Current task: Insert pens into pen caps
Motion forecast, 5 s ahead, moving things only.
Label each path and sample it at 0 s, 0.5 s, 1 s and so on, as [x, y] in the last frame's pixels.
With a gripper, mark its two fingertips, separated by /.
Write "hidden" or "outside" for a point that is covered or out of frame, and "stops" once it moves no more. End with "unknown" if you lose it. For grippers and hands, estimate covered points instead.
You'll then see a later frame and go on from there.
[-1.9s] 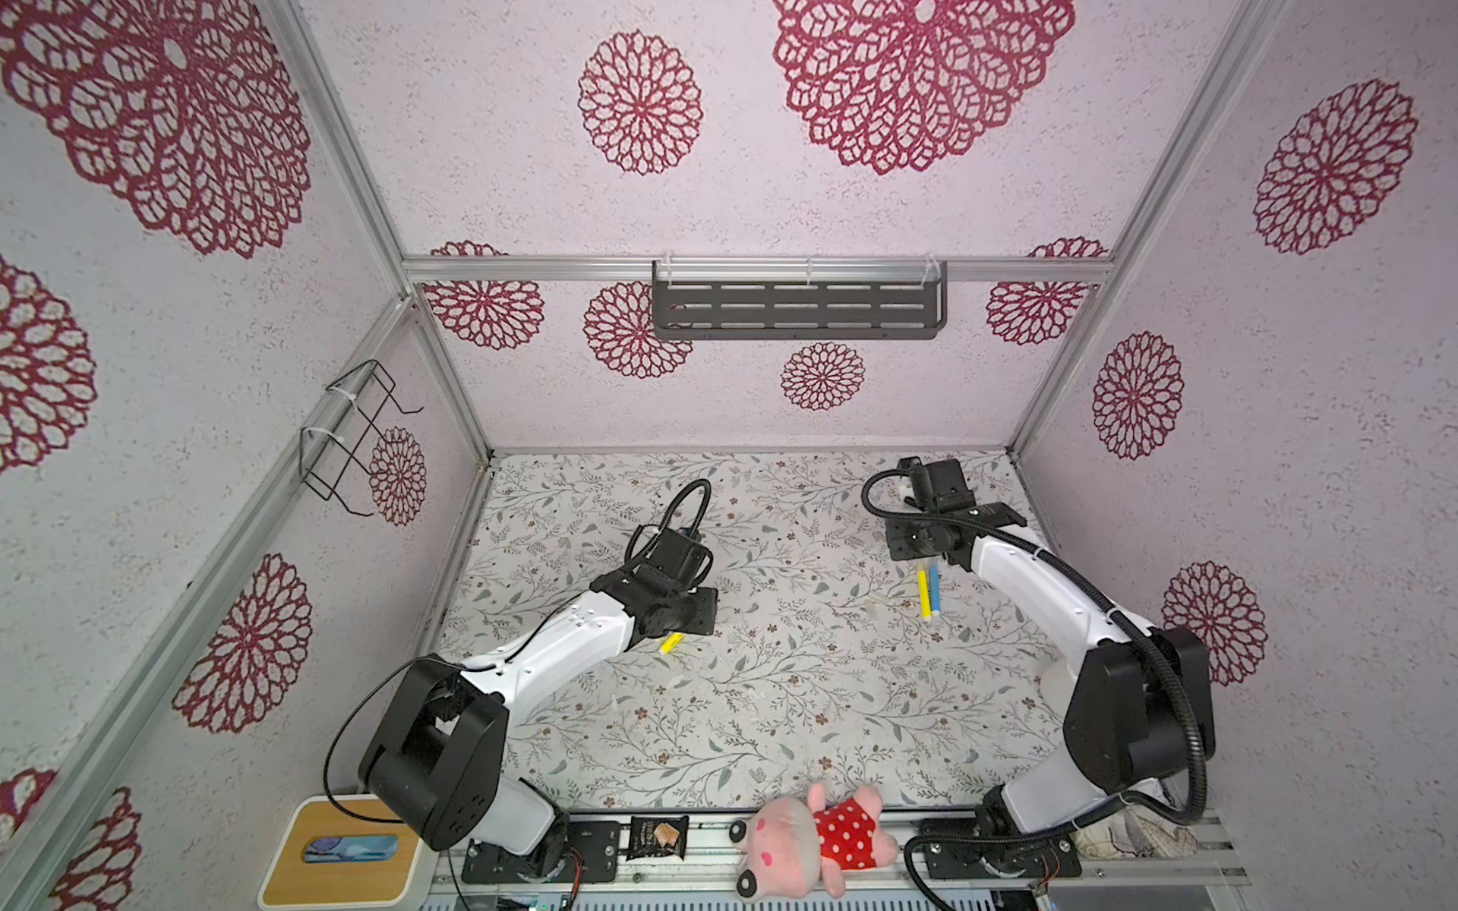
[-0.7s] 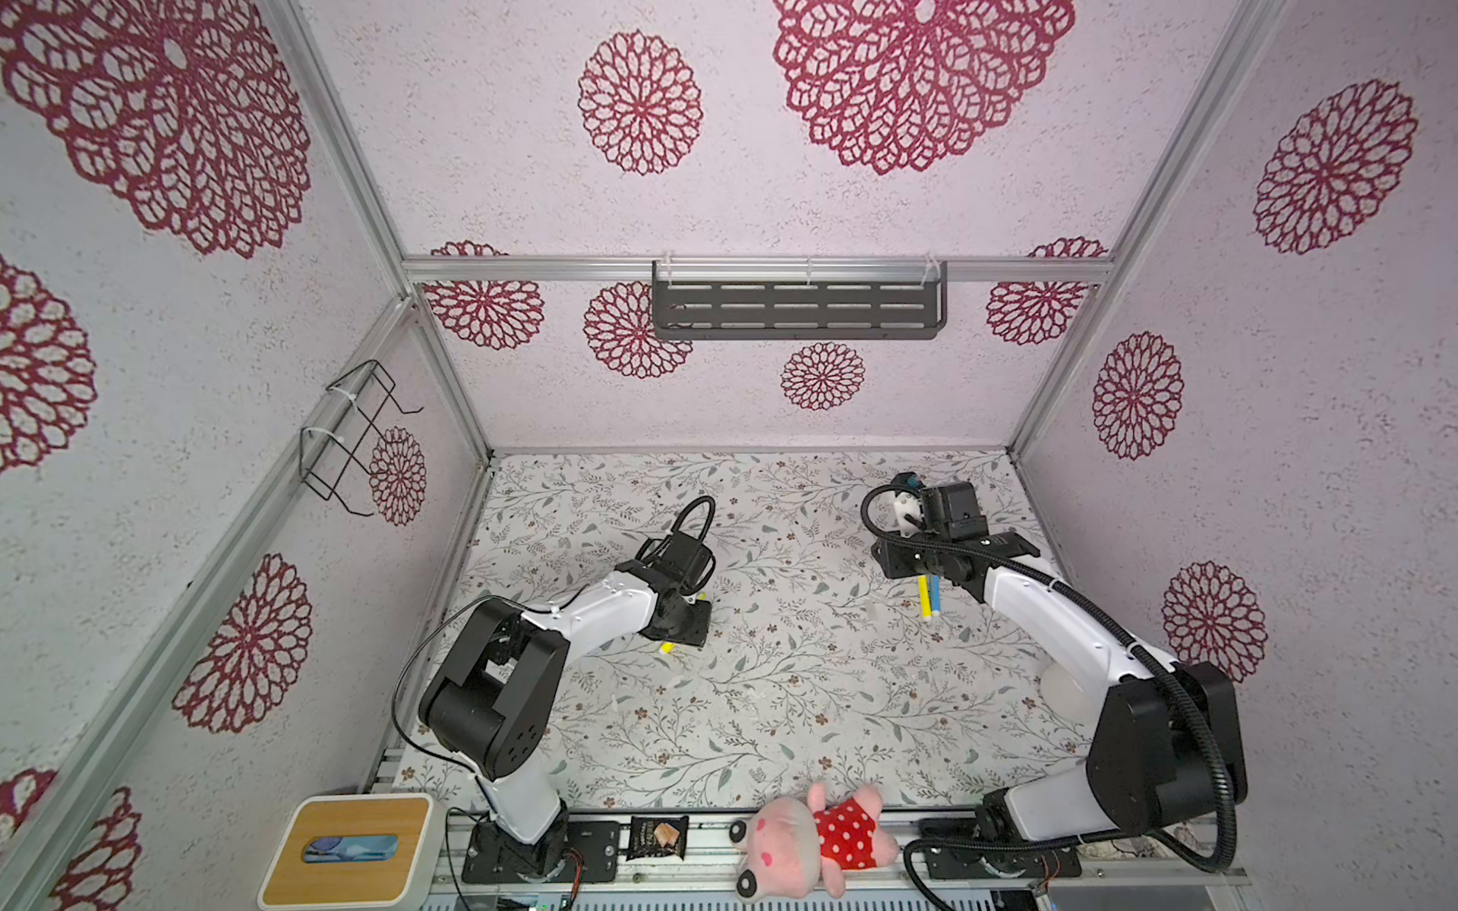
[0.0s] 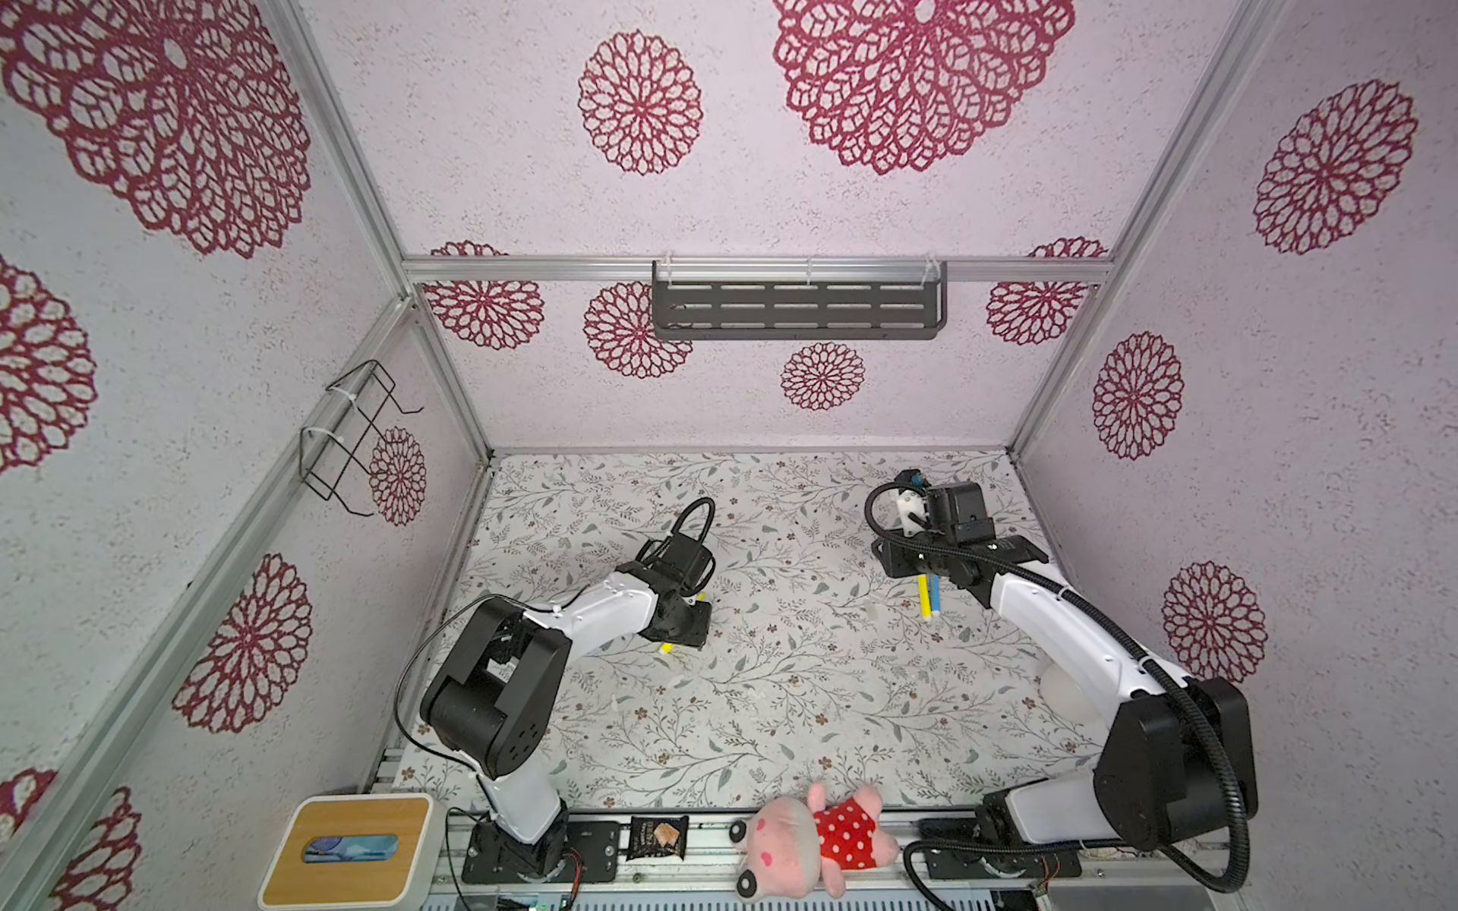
yellow highlighter pen: [681, 629] [681, 629] [681, 629] [685, 631] [694, 635] [706, 639] [713, 642] [720, 649] [744, 629] [754, 602] [763, 596]
robot's left gripper: [678, 632]/[701, 635] [677, 632]/[699, 635] [674, 629]/[696, 633] [677, 633]/[699, 637] [685, 639]/[704, 643] [697, 643]/[713, 648] [703, 648]/[713, 651] [713, 656]/[718, 657] [740, 640]/[745, 641] [753, 609]/[757, 610] [762, 605]/[766, 606]
robot's right gripper: [874, 547]/[894, 545] [872, 545]/[892, 543] [871, 546]/[890, 544] [870, 546]/[889, 544] [872, 542]/[891, 539] [875, 544]/[895, 541] [880, 541]/[900, 539] [892, 537]/[912, 536] [842, 572]/[857, 567] [798, 591]/[809, 581] [773, 589]/[782, 582]

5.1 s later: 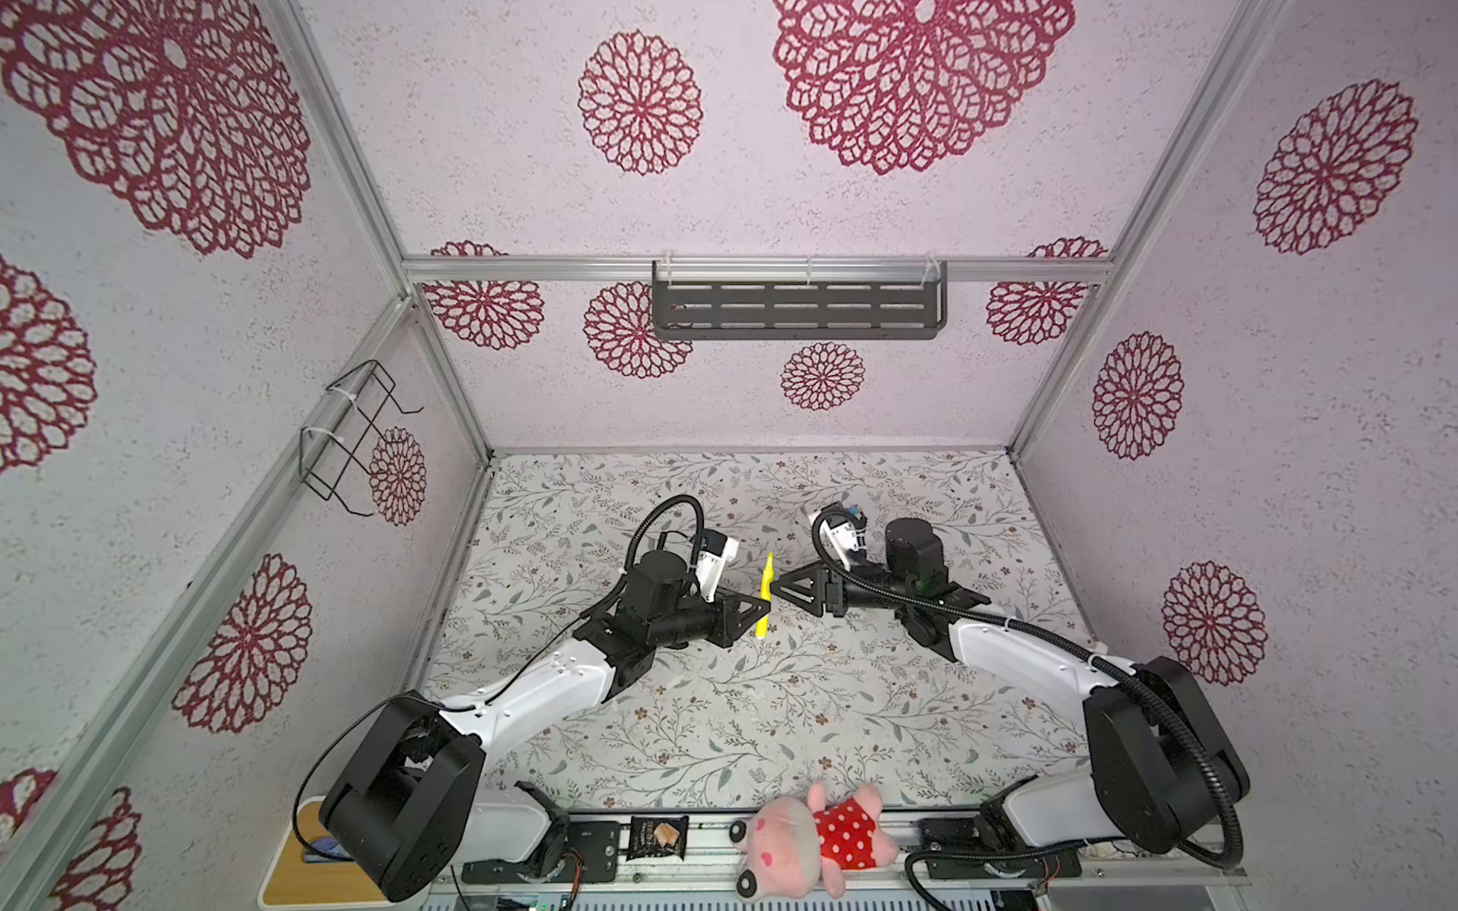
yellow highlighter pen: [765, 594] [768, 592] [770, 588] [766, 584] [765, 591] [762, 594] [747, 594] stops
robot's left gripper: [764, 606]/[768, 608] [767, 604]/[771, 606] [769, 600]/[773, 601] [776, 610]/[785, 615] [779, 613]/[786, 616] [779, 616]/[784, 618] [764, 613]/[770, 615] [740, 623]/[748, 625] stops
robot's right gripper: [771, 587]/[780, 580] [761, 585]/[766, 580] [762, 577]/[764, 576] [760, 574]/[760, 572] [759, 584]/[760, 582] [760, 587]/[761, 585] [784, 569]/[793, 557] [860, 543]/[881, 541] [870, 583]/[887, 582] [863, 605]/[879, 603] [857, 608]/[875, 605]

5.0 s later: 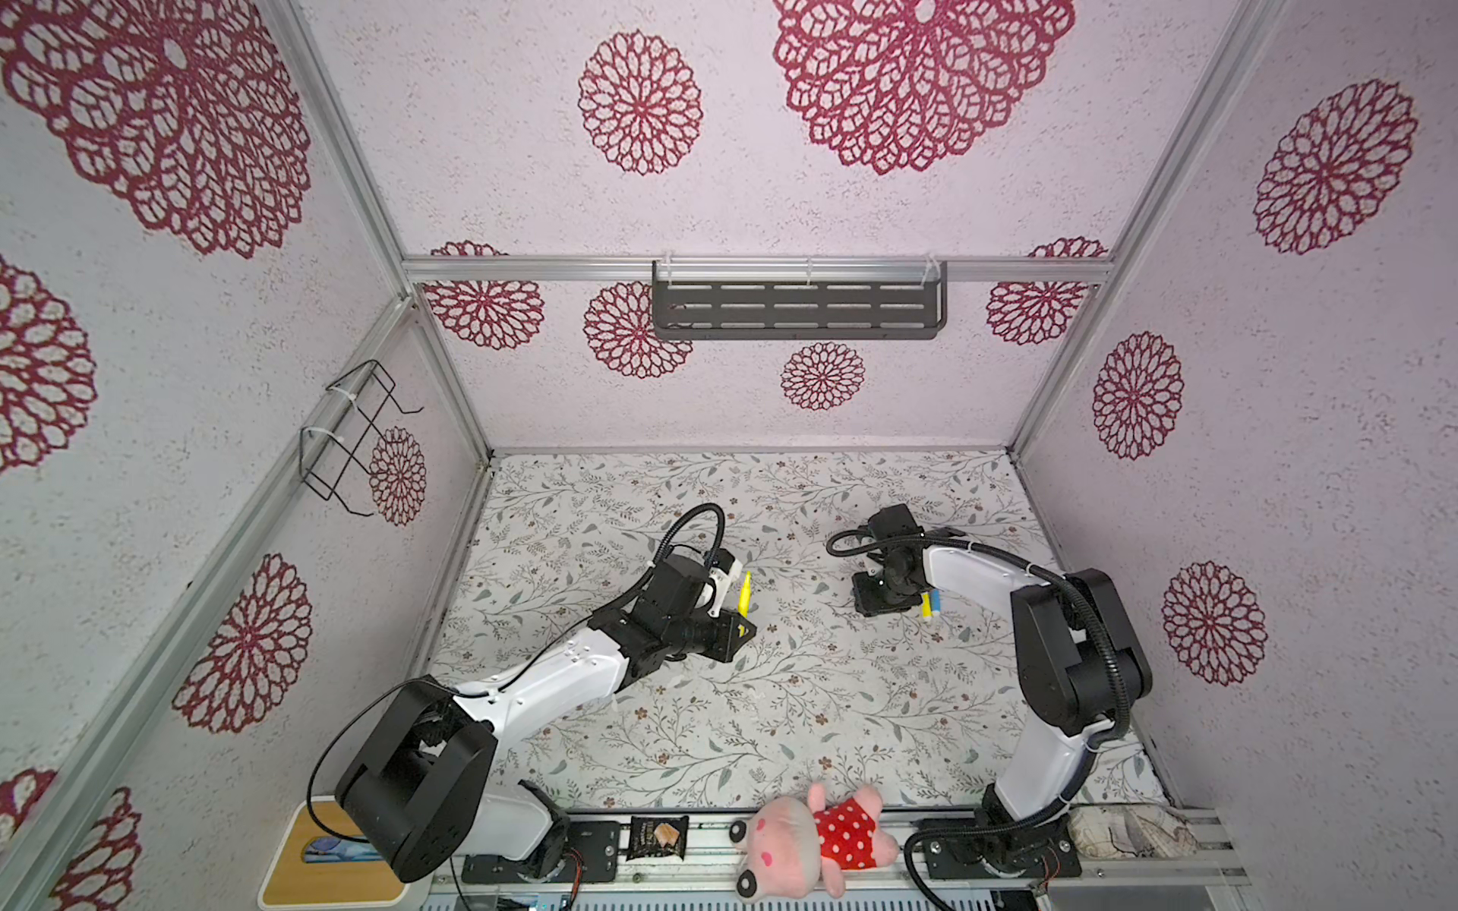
clear pen cap: [848, 615] [848, 615] hidden [848, 615] [848, 615] [848, 615] [848, 615] [848, 615] [848, 615] [841, 588] [829, 542]
robot's right gripper: [857, 608]/[875, 605] [840, 611]/[858, 608] [823, 616]/[840, 612] [840, 580]/[869, 587] [862, 591]/[888, 613] [851, 606]/[873, 627] [845, 612]/[865, 631] [841, 609]/[858, 623] [847, 617]/[857, 624] [841, 615]/[848, 619] [830, 540]/[836, 544]

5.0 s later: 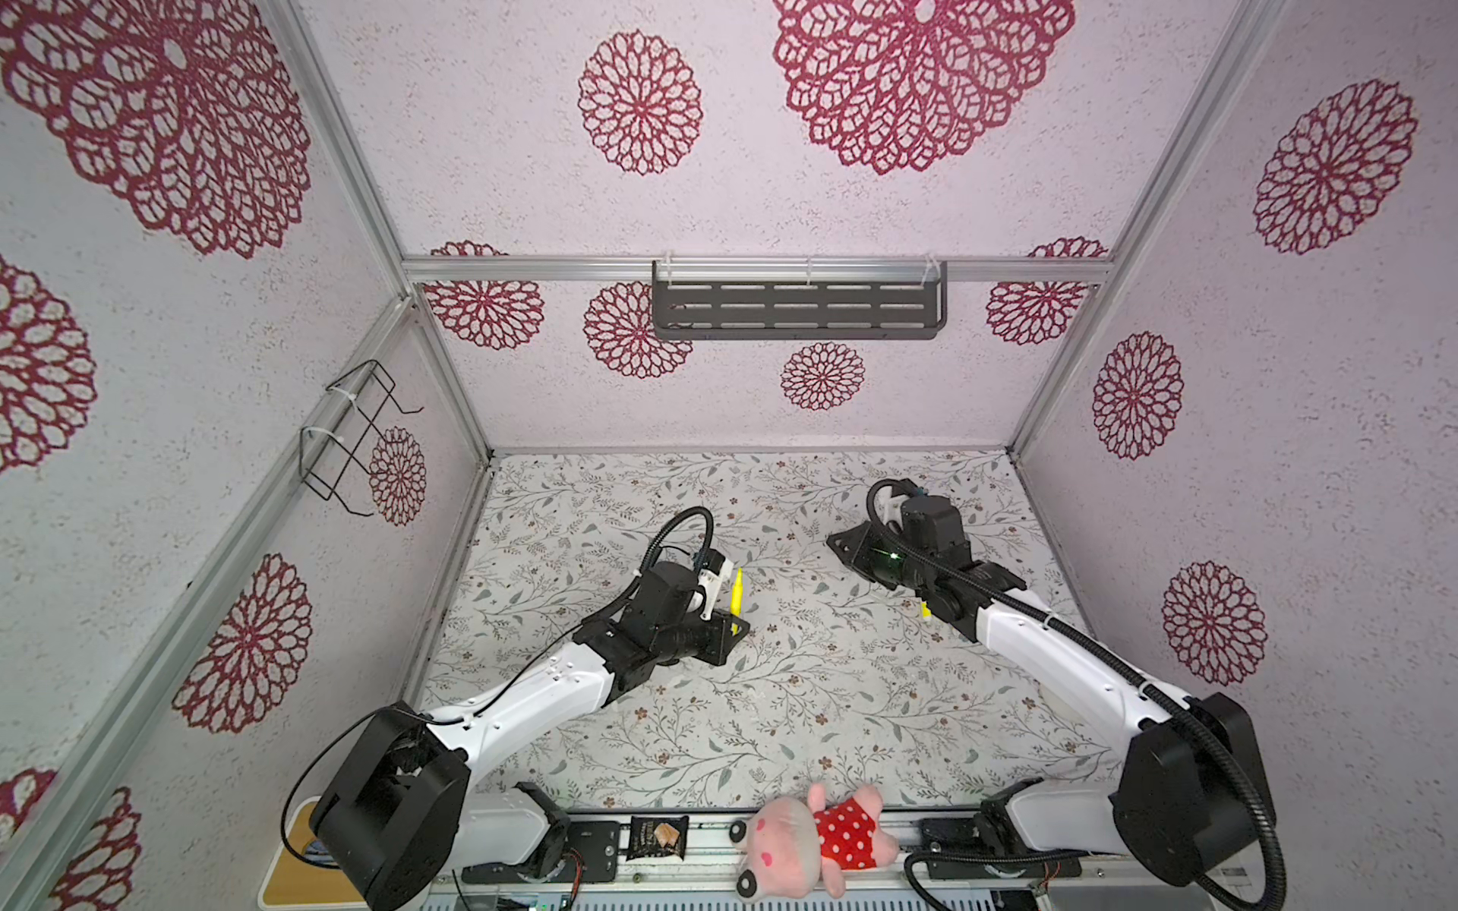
yellow highlighter pen: [736, 604] [757, 609] [771, 604] stops
clear pen cap: [829, 542] [810, 534] [800, 536] [791, 542] [787, 545] [784, 547] [783, 549] [782, 550] [781, 551] [779, 563] [781, 569]
robot's left gripper: [741, 627]/[749, 630] [760, 635]/[768, 638] [777, 626]/[785, 629] stops
robot's right gripper: [830, 540]/[836, 544] [811, 529]/[815, 531] [804, 537]/[807, 538] [792, 543]/[796, 543] [786, 547]/[790, 547] [782, 549]/[785, 550] [782, 550]/[785, 550] [780, 551]/[784, 551] [780, 553]/[783, 552] [778, 564]/[782, 564] [779, 572]/[782, 571]

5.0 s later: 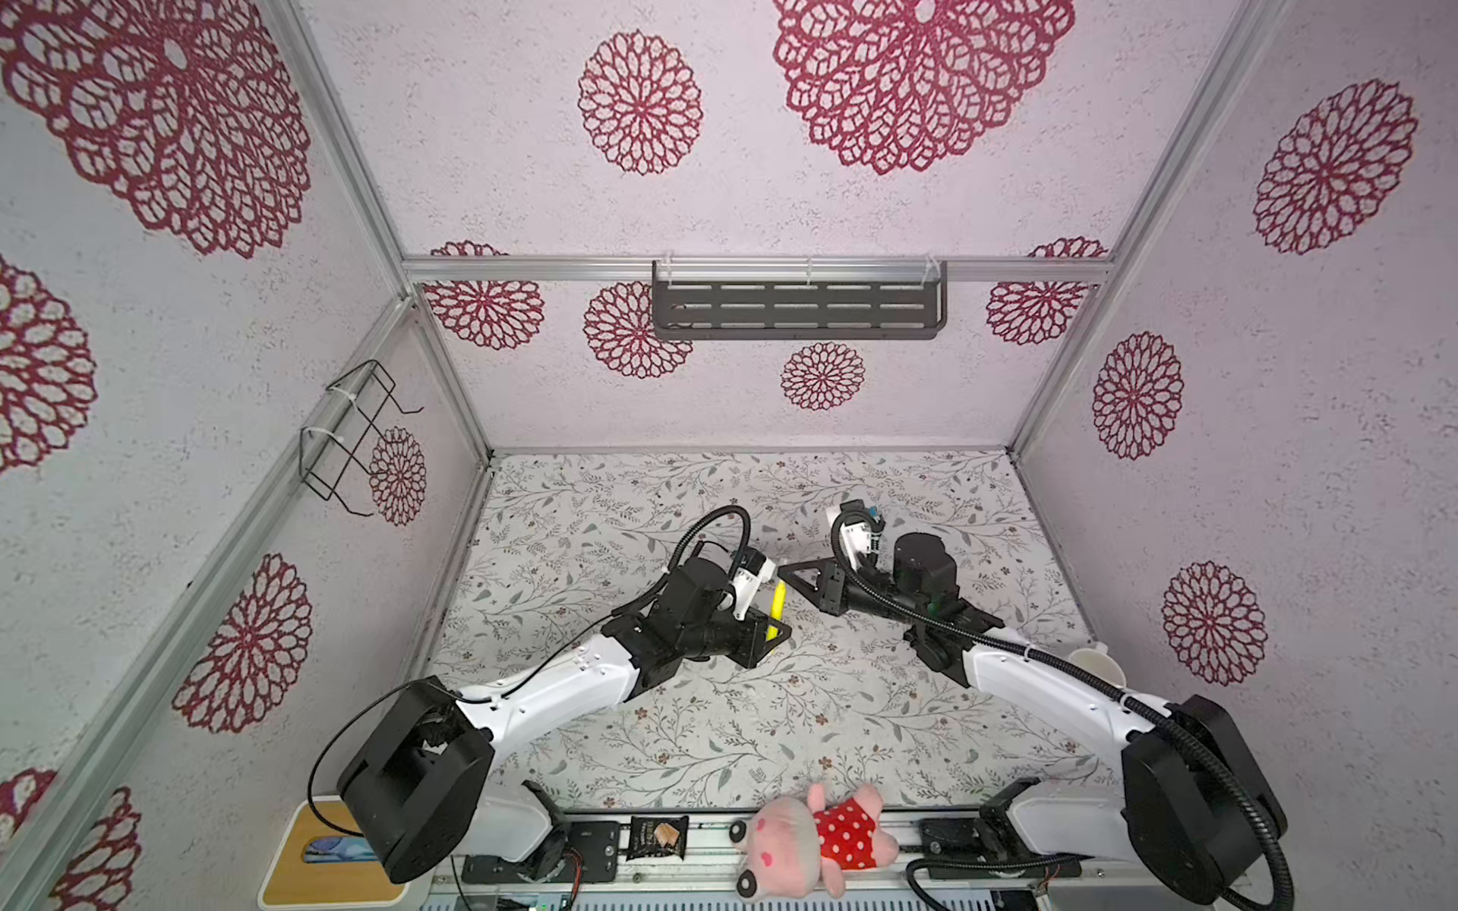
yellow highlighter pen: [777, 608] [771, 606] [769, 602] [768, 599] [752, 578] [743, 576] [750, 585] [763, 590] stops
clear pen cap: [781, 569] [776, 568] [774, 564] [772, 560] [754, 542] [743, 537] [750, 547] [765, 551] stops
robot's left gripper: [780, 627]/[787, 631] [778, 621]/[785, 624] [776, 616]/[783, 620] [775, 613]/[782, 617] [762, 595]/[769, 599] [754, 591]/[762, 595] [761, 602]/[768, 607] [775, 609]/[782, 614] stops
robot's right gripper: [779, 572]/[782, 571] [773, 568]/[777, 566] [771, 566]/[774, 563] [770, 565]/[773, 561] [769, 580]/[771, 572] [785, 553]/[812, 530] [789, 533]/[817, 512] [780, 551]/[790, 529] [771, 546]/[775, 530] [765, 548]/[767, 539] [767, 548]/[768, 544]

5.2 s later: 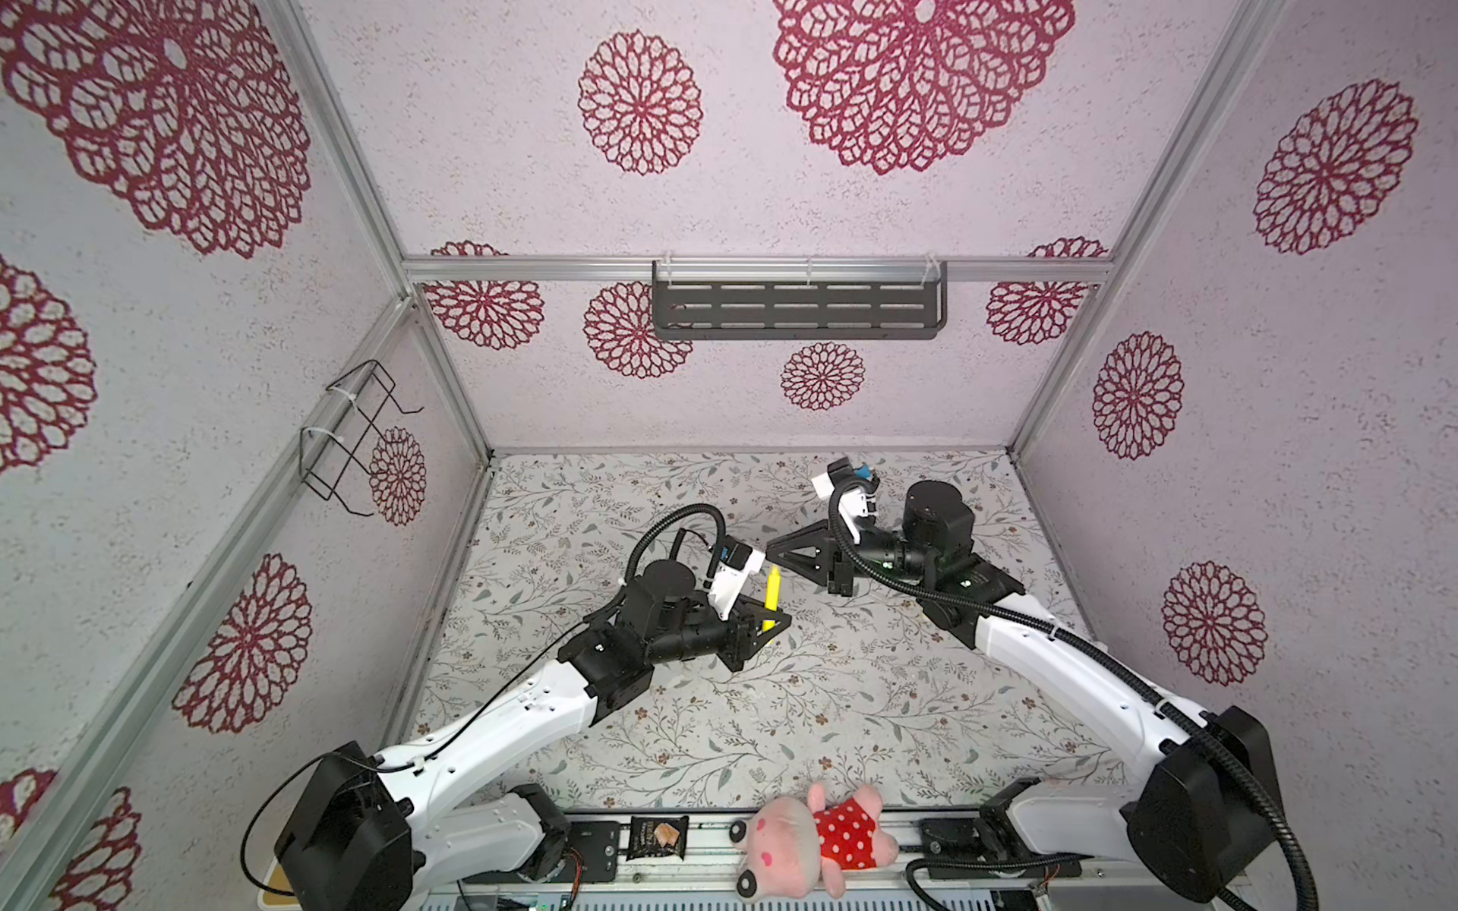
yellow highlighter pen: [770, 597] [767, 610] [764, 614] [761, 620] [758, 630] [755, 635] [753, 639] [764, 644] [829, 636] [898, 587] [918, 593]
clear pen cap: [774, 553] [773, 567] [771, 571] [767, 576] [763, 583] [758, 589] [753, 596] [760, 603] [821, 598] [894, 557] [913, 561]
robot's left gripper: [781, 613]/[788, 619] [779, 626]/[785, 631] [776, 629]/[783, 635] [770, 634]/[776, 639] [768, 636]/[774, 641] [760, 630]/[766, 636] [758, 634]/[764, 641] [745, 598]/[765, 614] [739, 564]/[761, 583] [713, 564]/[740, 577] [684, 573]/[714, 581]
robot's right gripper: [766, 554]/[767, 550] [765, 570]/[767, 564] [761, 575]/[764, 570] [753, 580]/[756, 575] [747, 589]/[751, 583] [734, 591]/[738, 585] [729, 598]/[733, 591] [746, 609]/[750, 604] [810, 577]/[816, 574] [893, 532]/[901, 531] [907, 551]/[914, 550]

